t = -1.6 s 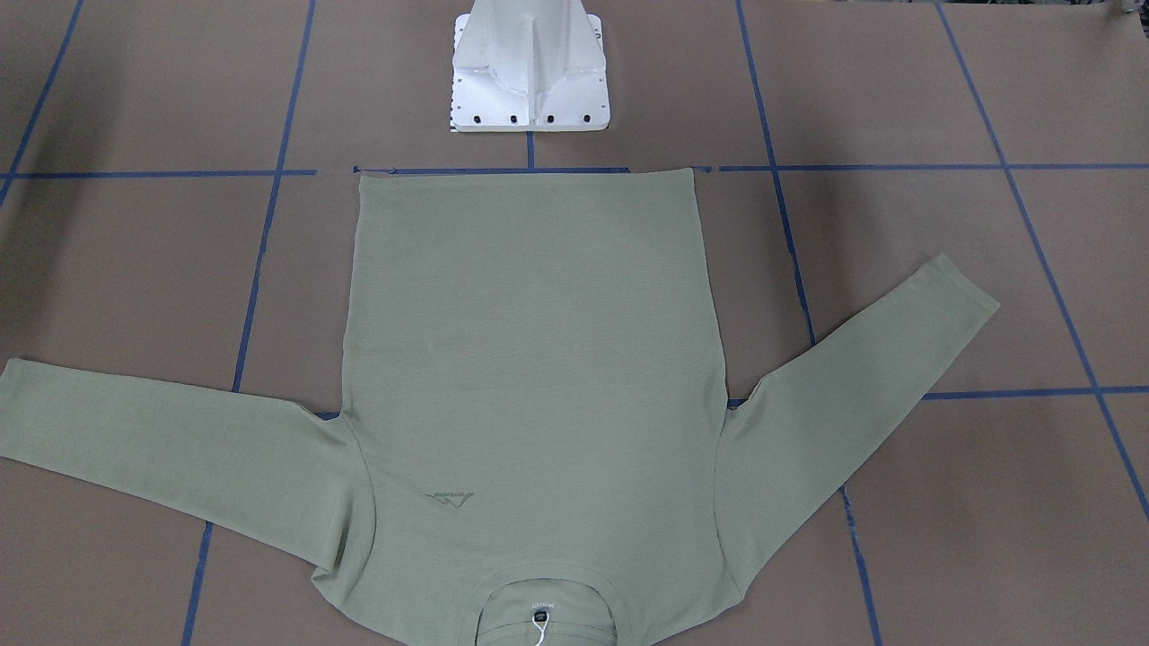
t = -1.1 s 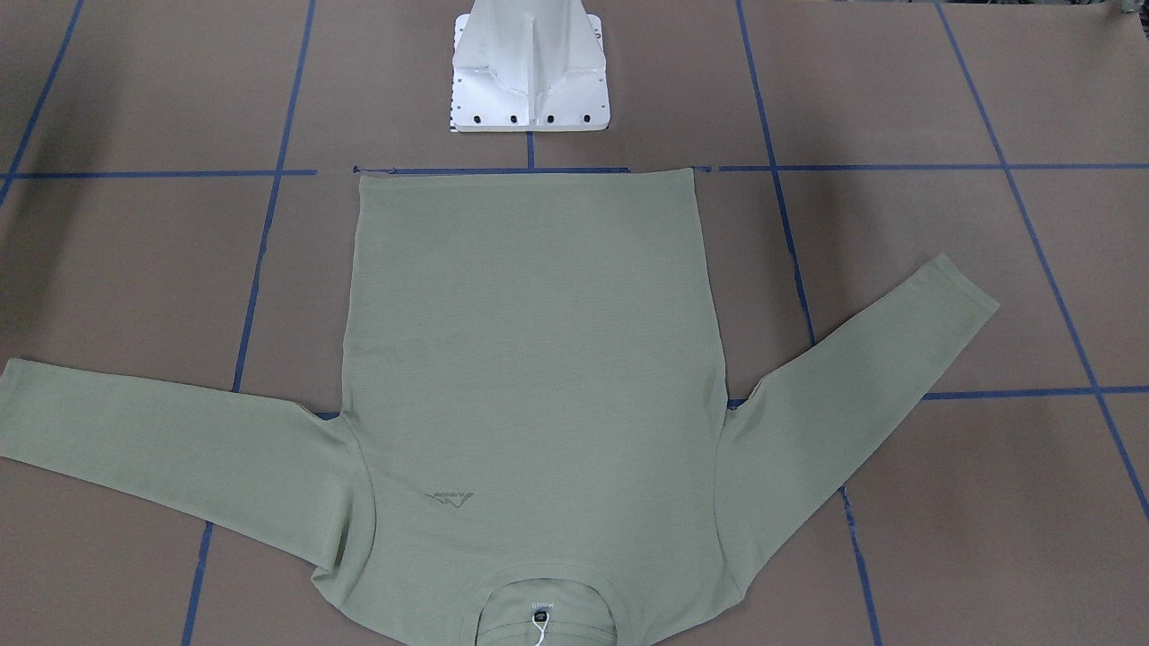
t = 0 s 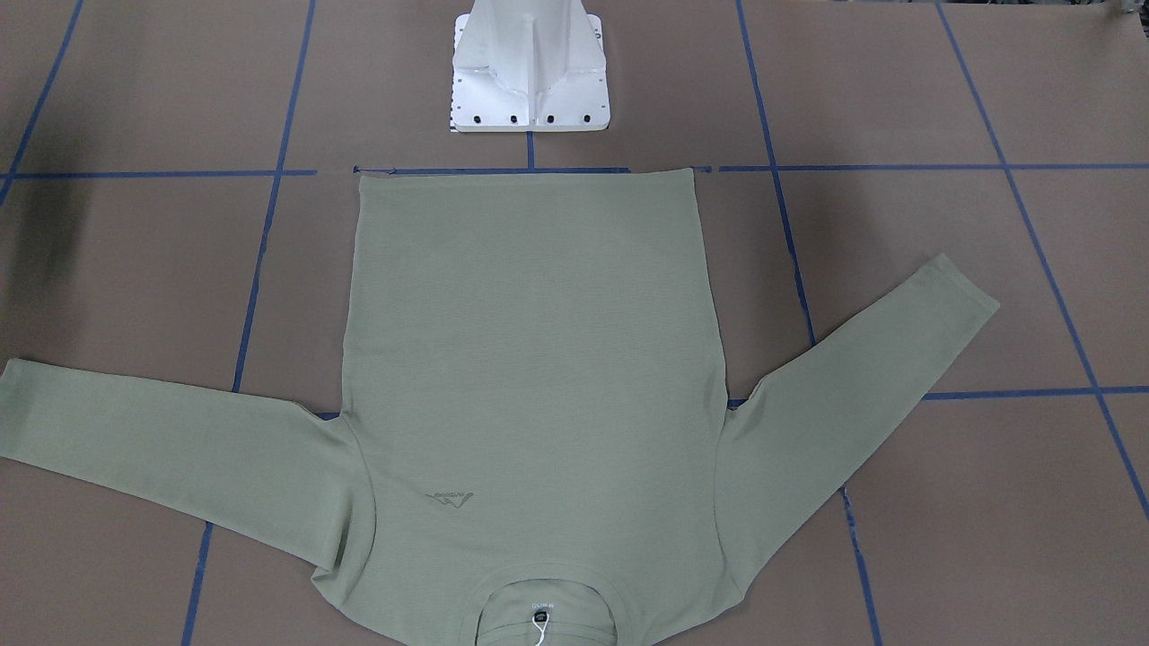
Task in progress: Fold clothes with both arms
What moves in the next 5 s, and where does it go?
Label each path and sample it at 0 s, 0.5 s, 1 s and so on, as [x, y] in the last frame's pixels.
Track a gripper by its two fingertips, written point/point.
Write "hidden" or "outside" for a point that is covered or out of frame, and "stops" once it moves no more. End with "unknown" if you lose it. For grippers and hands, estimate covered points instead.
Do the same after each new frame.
robot's right gripper: outside outside [11, 376]/outside [44, 380]/outside [38, 385]/outside [15, 393]/outside [24, 394]/outside [23, 394]/outside [11, 400]/outside [8, 404]/[7, 404] [58, 408]/[58, 409]

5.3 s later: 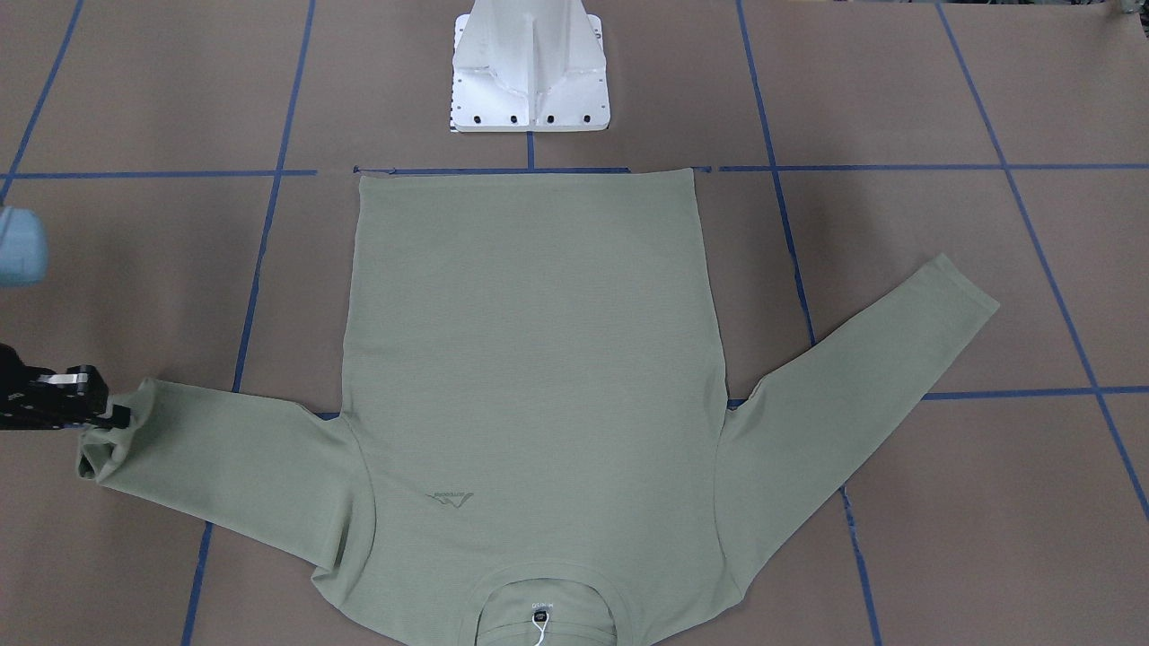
green long-sleeved shirt: [537, 422] [558, 423] [572, 422] stops
robot's left gripper: outside outside outside outside outside outside outside/[1142, 311] [1103, 295]/[1050, 300] [1024, 283]/[978, 294] [991, 278]/[945, 291] [990, 278]/[945, 292]
robot's right gripper: [131, 420]/[130, 421] [372, 426]/[371, 426] [607, 412]/[606, 413] [701, 364]/[700, 365] [736, 338]/[717, 347] [742, 333]/[678, 360] [604, 338]/[523, 354] [345, 344]/[250, 364] [194, 332]/[95, 356] [174, 329]/[77, 353] [175, 329]/[77, 353]

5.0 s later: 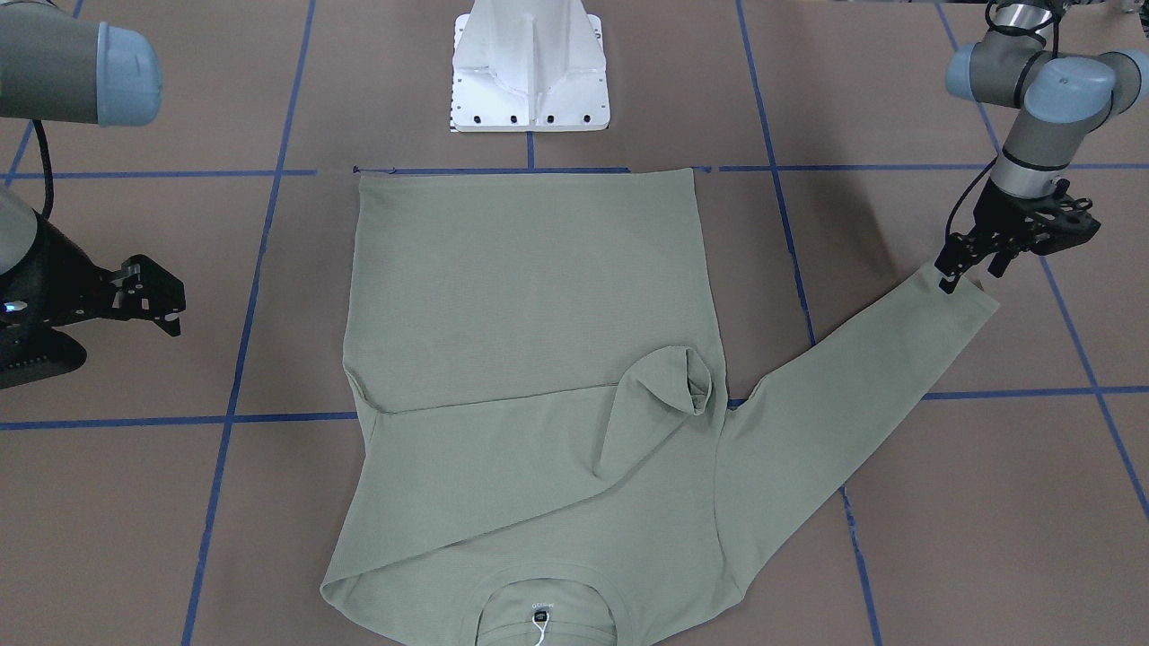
green long-sleeved shirt: [574, 418] [574, 418] [574, 418] [574, 418] [566, 419] [557, 421] [548, 422] [544, 421] stops
robot's left gripper: [990, 278]/[945, 292] [988, 280]/[948, 293] [973, 288]/[959, 293] [961, 289]/[959, 289] [915, 298]/[913, 299] [827, 327]/[825, 327] [676, 322]/[674, 322] [512, 349]/[509, 350] [427, 358]/[425, 359] [394, 349]/[385, 351] [455, 337]/[386, 348]
robot's right gripper: [175, 329]/[77, 353] [175, 329]/[78, 353] [179, 326]/[83, 351] [176, 325]/[80, 350] [129, 328]/[31, 348] [58, 324]/outside outside outside outside outside outside

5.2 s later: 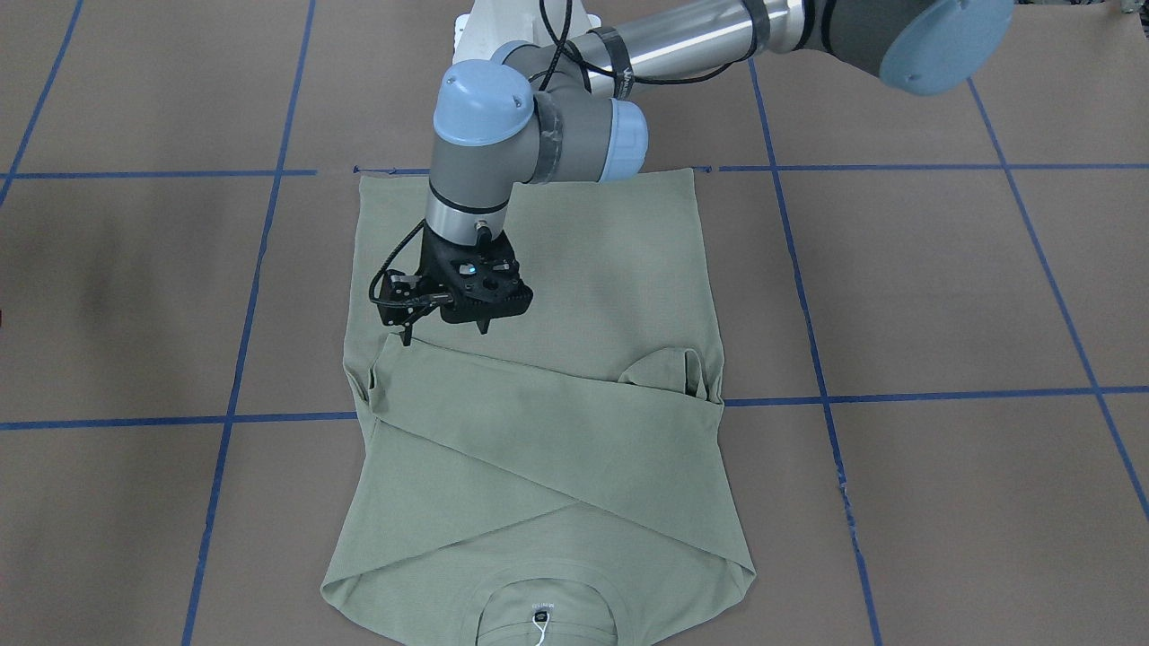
robot's left gripper: [480, 330]/[410, 339] [606, 291]/[538, 291] [719, 252]/[654, 245] [762, 236]/[699, 228] [764, 233]/[700, 224] [761, 233]/[697, 223] [759, 232]/[695, 221] [758, 231]/[694, 220] [759, 231]/[694, 220] [759, 232]/[695, 221] [764, 235]/[702, 228]
robot's right gripper: outside [97, 290]/[12, 307] [229, 257]/[160, 266] [327, 213]/[265, 217] [375, 187]/[318, 189] [396, 177]/[340, 178] [397, 180]/[341, 180] [393, 187]/[339, 186] [385, 189]/[346, 188] [367, 191]/[363, 191] [374, 181]/[372, 181]

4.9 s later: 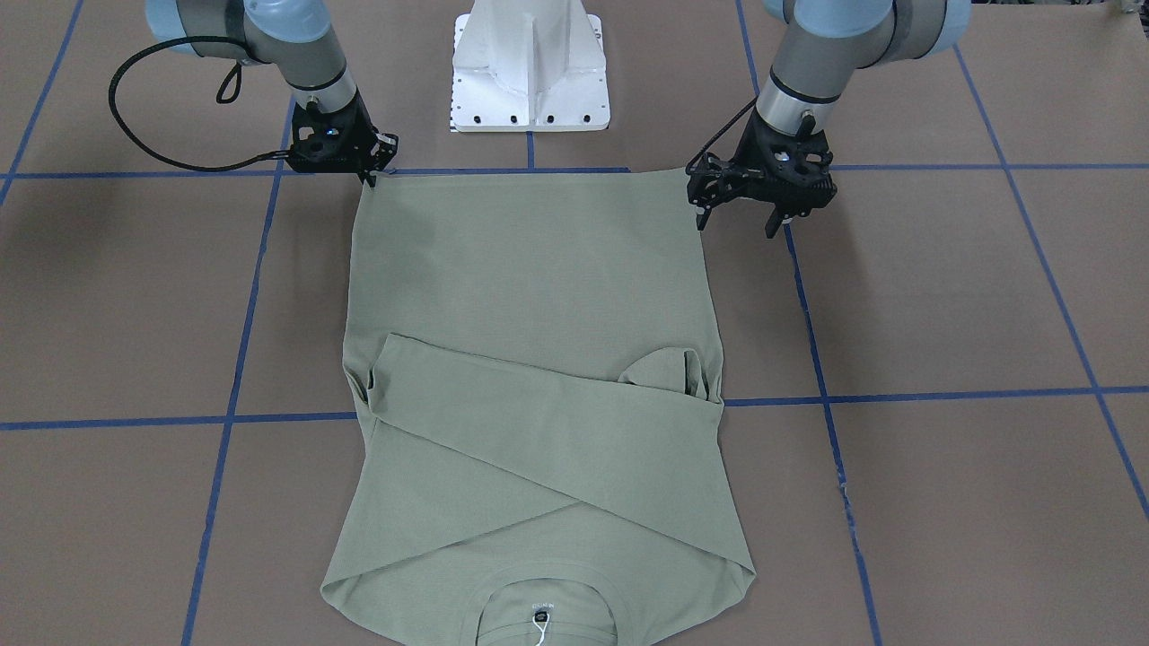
green long-sleeved shirt: [537, 418] [537, 418] [537, 418] [537, 418] [537, 418] [537, 418] [535, 417] [532, 409] [522, 376] [513, 344] [508, 340]
robot's left gripper: [763, 235]/[700, 227] [737, 210]/[682, 209] [713, 184]/[662, 187] [701, 173]/[657, 176] [698, 178]/[668, 182] [696, 181]/[674, 184] [680, 182]/[678, 182] [683, 163]/[682, 163] [683, 103]/[682, 103] [666, 65]/[664, 65] [681, 128]/[679, 128]
robot's right gripper: [372, 184]/[369, 184] [379, 170]/[377, 170] [378, 170]/[376, 170] [377, 171]/[374, 171] [373, 171]/[370, 171] [371, 172]/[369, 172] [369, 173]/[367, 173] [347, 157]/[345, 157] [322, 80]/[320, 80] [317, 78]/[315, 78] [311, 183]/[308, 183]

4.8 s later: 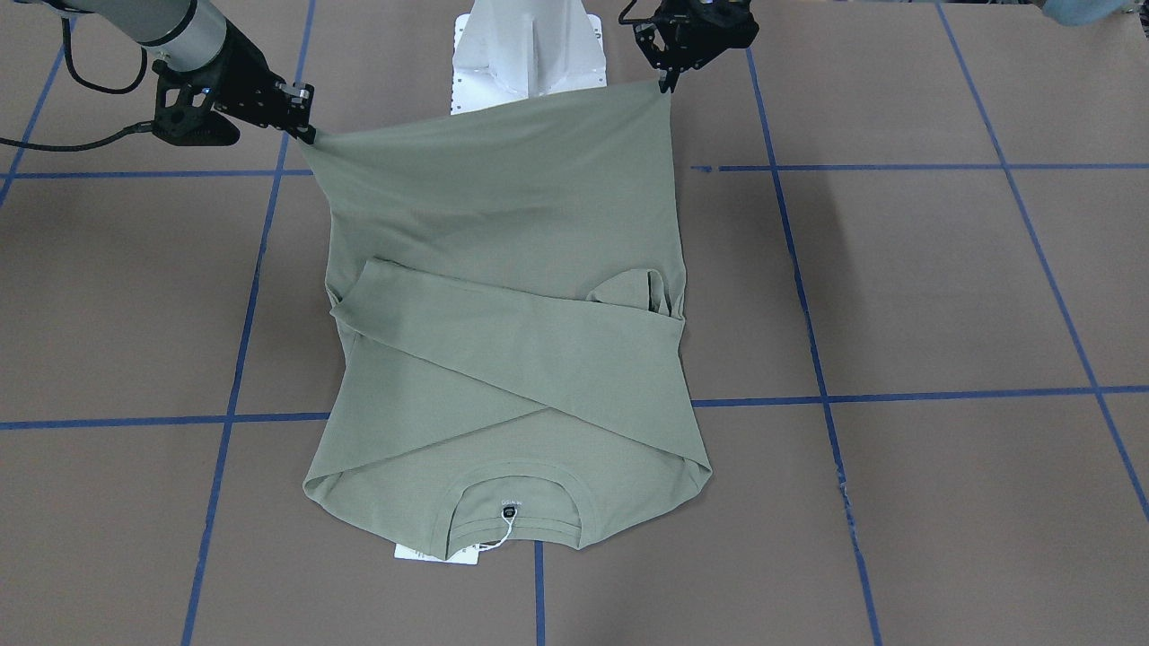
green long-sleeved shirt: [508, 327] [508, 356] [508, 385] [508, 407] stops
robot's left gripper: [666, 90]/[664, 90] [692, 173]/[690, 173] [702, 261]/[701, 262] [700, 363]/[698, 363] [722, 408]/[720, 409] [727, 421]/[726, 422] [725, 436]/[723, 436] [714, 441]/[712, 441] [740, 426]/[684, 442] [744, 396]/[676, 415] [745, 386]/[677, 406]
robot's right gripper: [312, 138]/[309, 138] [306, 235]/[304, 235] [296, 345]/[293, 344] [301, 411]/[298, 410] [300, 447]/[298, 446] [292, 464]/[290, 464] [293, 474]/[290, 474] [301, 476]/[285, 472] [340, 444]/[279, 434] [352, 354]/[290, 348] [361, 328]/[305, 324]

